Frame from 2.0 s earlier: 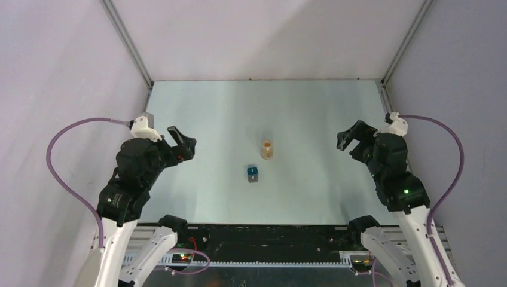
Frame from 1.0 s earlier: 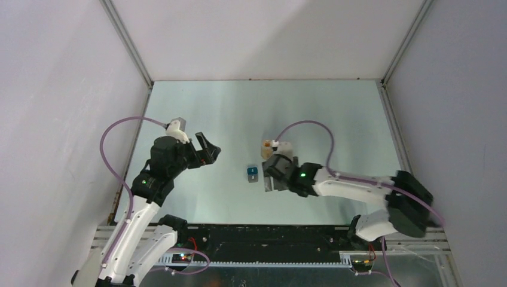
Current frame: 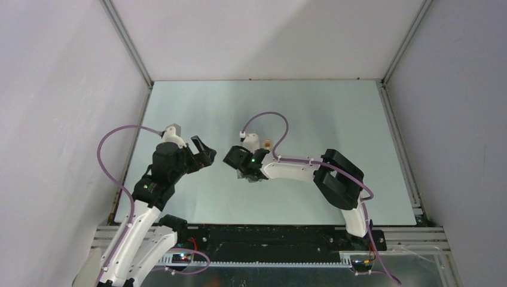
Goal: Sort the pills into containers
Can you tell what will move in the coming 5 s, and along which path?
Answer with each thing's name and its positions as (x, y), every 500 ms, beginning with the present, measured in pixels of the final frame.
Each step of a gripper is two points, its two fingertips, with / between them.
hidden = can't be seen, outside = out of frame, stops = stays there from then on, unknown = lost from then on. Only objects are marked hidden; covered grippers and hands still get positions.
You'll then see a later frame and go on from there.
robot's left gripper: (195, 158)/(214, 151) (199, 159)/(217, 153) (215, 169)/(232, 166) (238, 177)/(258, 180) (257, 181)/(275, 186) (268, 181)/(275, 183) (269, 180)/(274, 185) (262, 173)/(274, 188) (243, 164)/(258, 170) (223, 155)/(240, 156) (213, 155)/(230, 154)
robot's right gripper: (246, 170)/(259, 169) (253, 172)/(264, 171) (264, 177)/(280, 179) (283, 169)/(299, 175) (302, 172)/(317, 179) (303, 173)/(317, 180) (303, 174)/(317, 180) (299, 176)/(314, 182) (287, 185)/(292, 186) (272, 187)/(273, 187) (257, 177)/(259, 177)

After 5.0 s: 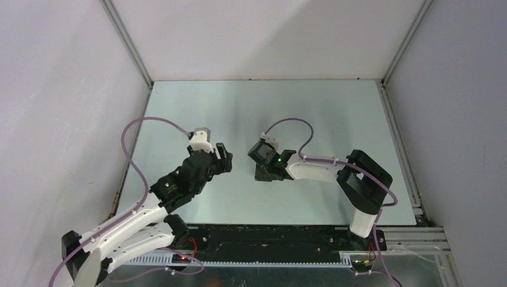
teal and grey pill box: hidden (264, 173) (264, 174) (261, 173) (265, 168) (262, 161) (260, 160) (257, 163) stops
robot's left gripper: (213, 155)/(231, 154) (211, 155)/(229, 153) (211, 155)/(229, 153) (211, 155)/(229, 153) (219, 158)/(235, 155) (244, 160)/(258, 156) (250, 163)/(257, 160) (252, 163)/(254, 162) (250, 165)/(253, 164) stops
robot's right gripper: (257, 177)/(259, 177) (263, 178)/(278, 170) (269, 182)/(277, 170) (265, 179)/(269, 171) (265, 175)/(270, 168) (259, 166)/(266, 161) (255, 167)/(262, 162) (252, 170)/(259, 166) (251, 175)/(260, 169) (256, 171)/(266, 165) (266, 162)/(273, 160)

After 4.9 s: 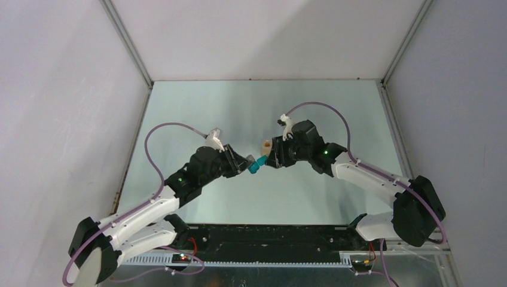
teal and grey pill box: (254, 163) (254, 163) (252, 162) (264, 165) (287, 168) (292, 168) stops
robot's left gripper: (248, 162)/(251, 161) (248, 161)/(251, 161) (247, 160)/(250, 159) (235, 163)/(251, 159) (232, 162)/(249, 158) (231, 162)/(248, 158) (223, 158)/(242, 154) (216, 158)/(236, 153) (216, 158)/(235, 154) (232, 149)/(251, 155) (257, 145)/(270, 160)
robot's right gripper: (266, 162)/(273, 160) (260, 164)/(264, 162) (259, 159)/(259, 159) (272, 164)/(272, 164) (297, 168)/(297, 168) (292, 166)/(303, 166) (274, 150)/(292, 145) (260, 145)/(273, 140) (263, 144)/(272, 141) (268, 138)/(277, 137) (266, 139)/(274, 138)

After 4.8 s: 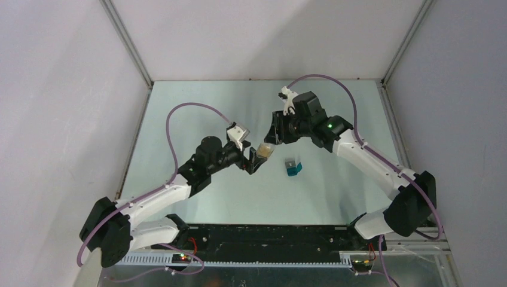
bottle cap with orange centre: hidden hidden hidden hidden hidden hidden hidden (271, 139) (270, 138) (266, 133) (263, 132)
robot's left gripper: (251, 144)/(266, 158) (264, 151)/(270, 161) (267, 151)/(272, 160) (265, 149)/(272, 157) (266, 148)/(272, 156) (265, 150)/(272, 157) (265, 151)/(271, 158) (264, 151)/(270, 159) (268, 152)/(273, 160) (261, 145)/(268, 153) (259, 144)/(267, 152)
robot's right gripper: (267, 139)/(274, 138) (266, 143)/(273, 141) (261, 144)/(274, 143) (258, 139)/(271, 140) (263, 136)/(276, 138) (266, 134)/(278, 136) (265, 138)/(276, 139) (269, 140)/(273, 140) (274, 142)/(284, 130) (262, 136)/(273, 136) (262, 131)/(267, 131)

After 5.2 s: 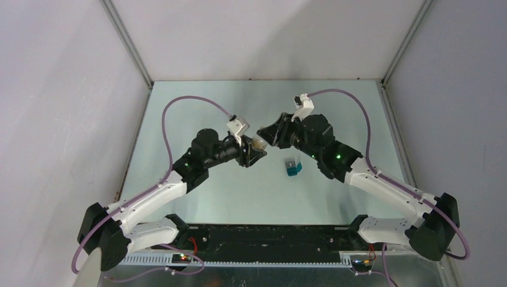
clear pill bottle: (260, 142) (265, 145) (264, 143) (261, 140) (265, 142) (264, 143) (264, 144) (268, 148) (264, 144) stops
bottle cap with orange centre: (263, 132) (270, 136) (268, 134) (265, 129) (271, 132) hidden hidden (275, 140) hidden hidden hidden
robot's right gripper: (261, 131)/(267, 131) (269, 142)/(273, 135) (255, 132)/(270, 129) (262, 129)/(268, 129) (270, 140)/(277, 129) (270, 126)/(281, 126) (264, 134)/(271, 136) (269, 145)/(274, 137) (264, 131)/(280, 126) (264, 128)/(277, 130) (265, 129)/(273, 130)

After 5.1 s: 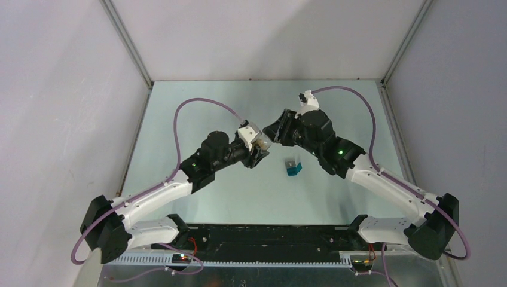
clear pill bottle: (262, 142) (266, 147) (262, 144) (262, 144) (262, 143) (261, 143) (262, 145) (263, 146) (269, 153) (273, 156) (278, 166)
bottle cap with orange centre: hidden (273, 138) hidden hidden (269, 133) hidden hidden hidden (280, 128) hidden hidden
robot's left gripper: (260, 142)/(268, 151) (263, 148)/(270, 158) (261, 146)/(267, 156) (260, 146)/(267, 155) (259, 145)/(266, 154) (259, 144)/(267, 153) (259, 145)/(267, 154) (260, 146)/(267, 155) (268, 156)/(272, 167) (267, 155)/(272, 166) (269, 173)/(274, 183)
robot's right gripper: (265, 129)/(273, 130) (271, 139)/(277, 133) (264, 132)/(280, 130) (265, 130)/(278, 132) (271, 136)/(283, 135) (261, 134)/(276, 133) (260, 135)/(271, 135) (264, 134)/(270, 134) (276, 133)/(279, 128) (306, 121)/(314, 122) (323, 156)/(331, 160)

